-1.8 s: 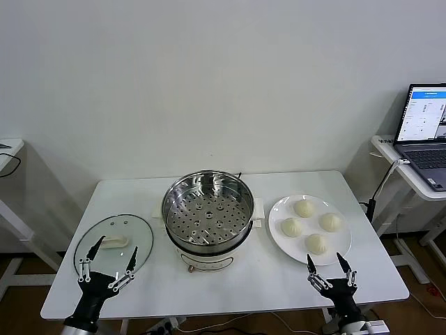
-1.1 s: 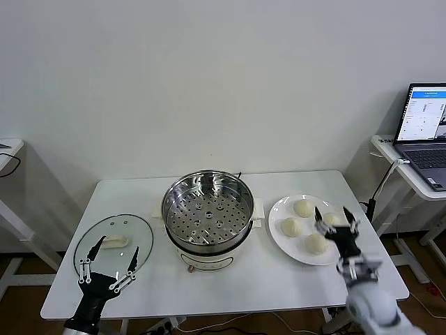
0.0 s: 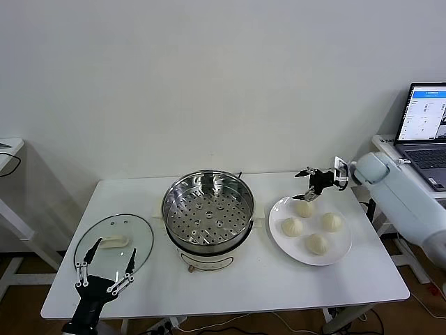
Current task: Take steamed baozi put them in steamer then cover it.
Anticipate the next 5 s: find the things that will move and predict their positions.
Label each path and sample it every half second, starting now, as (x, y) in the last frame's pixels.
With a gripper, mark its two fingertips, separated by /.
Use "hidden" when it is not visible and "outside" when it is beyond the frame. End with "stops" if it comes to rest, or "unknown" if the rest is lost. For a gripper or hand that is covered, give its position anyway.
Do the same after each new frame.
white baozi: (304, 208) (304, 208) (304, 208) (303, 208) (291, 197) (264, 171) (234, 172) (214, 189) (207, 197) stops
robot's right gripper: (302, 180)/(301, 201) (308, 191)/(312, 211) (309, 197)/(314, 217) (307, 201)/(311, 218) (303, 190)/(309, 206) (261, 155)/(276, 169) (219, 171)/(241, 178) (205, 192)/(227, 194) (201, 197)/(223, 200) (200, 192)/(225, 196) (245, 164)/(264, 182)

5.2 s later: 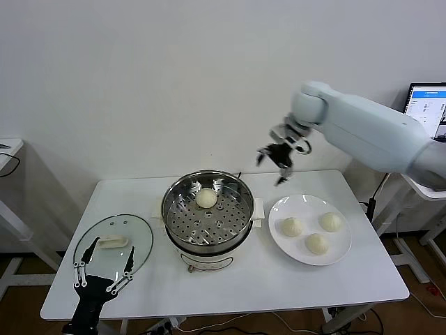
white baozi: (292, 227) (292, 227) (292, 227) (292, 225) (292, 221) (272, 184) (227, 187) (202, 203) (189, 215) (185, 220) (186, 220)
robot's right gripper: (274, 172)/(289, 192) (297, 206)/(307, 227) (293, 215)/(301, 236) (293, 219)/(299, 238) (292, 211)/(298, 227) (267, 173)/(277, 190) (226, 182)/(236, 199) (201, 196)/(211, 213) (187, 207)/(197, 225) (185, 207)/(197, 229) (221, 180)/(235, 203)

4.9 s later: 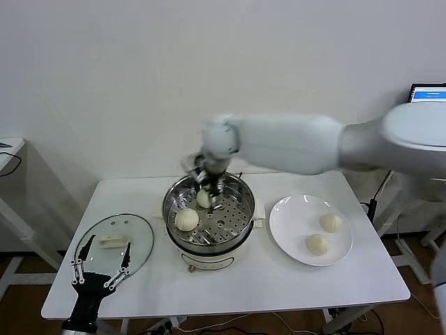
white baozi: (317, 244) (317, 244) (317, 244) (317, 244) (317, 244) (310, 224) (261, 190) (239, 199) (226, 219) (218, 232) (216, 232)
robot's left gripper: (92, 237)/(129, 245) (97, 239)/(134, 247) (102, 245)/(138, 253) (103, 247)/(139, 255) (102, 246)/(138, 254) (100, 243)/(136, 252) (99, 241)/(136, 250) (97, 240)/(134, 249) stops
robot's right gripper: (208, 186)/(221, 209) (288, 182)/(302, 204) (320, 218)/(334, 239) (316, 231)/(329, 253) (316, 236)/(326, 254) (310, 219)/(321, 235) (253, 176)/(272, 188) (221, 210)/(244, 212) (213, 228)/(236, 226) (208, 233)/(236, 228) (212, 205)/(240, 207)

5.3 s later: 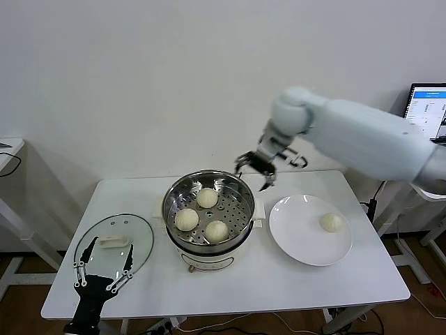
white baozi: (331, 222) (331, 222) (331, 222) (331, 222) (322, 207) (303, 190) (255, 181) (238, 199) (234, 207) stops
robot's right gripper: (246, 173)/(268, 191) (316, 180)/(326, 202) (331, 205)/(339, 227) (331, 211)/(338, 232) (332, 213)/(338, 230) (302, 176)/(311, 193) (253, 174)/(265, 192) (236, 192)/(249, 209) (234, 199)/(245, 215) (231, 197)/(244, 217) (222, 189)/(236, 211)

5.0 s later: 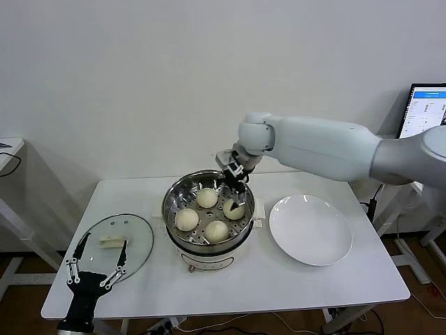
glass lid with cream handle: (114, 249) (114, 249) (114, 249) (114, 249) (114, 249) (114, 249) (114, 249) (114, 248) (114, 248) (111, 248) (91, 223)
robot's left gripper: (87, 236)/(125, 243) (87, 226)/(126, 235) (84, 217)/(120, 228) (94, 235)/(113, 249) (101, 239)/(111, 254) (103, 231)/(111, 245) (105, 226)/(112, 240) (106, 224)/(113, 238) (108, 220)/(114, 233) (109, 225)/(112, 230) (91, 214)/(92, 216)
robot's right gripper: (222, 189)/(236, 211) (200, 124)/(195, 154) (282, 116)/(256, 129) (330, 168)/(302, 169) (343, 192)/(315, 191) (339, 201)/(311, 200) stops

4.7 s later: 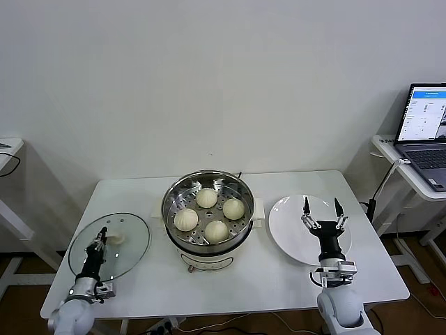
glass lid with cream handle: (109, 248) (79, 207) (137, 174) (199, 188) (205, 195) (212, 203) (210, 204) (209, 205) stops
robot's left gripper: (107, 227)/(108, 229) (73, 191)/(75, 193) (111, 150)/(114, 152) (185, 159)/(186, 162) (208, 172)/(208, 175) (212, 179)/(212, 181) (209, 179)/(209, 181) (207, 179)/(207, 182) (207, 181)/(207, 184) (207, 182)/(207, 187) (204, 175)/(205, 192)
robot's right gripper: (339, 201)/(310, 199) (337, 201)/(309, 200) (343, 205)/(314, 203) stops

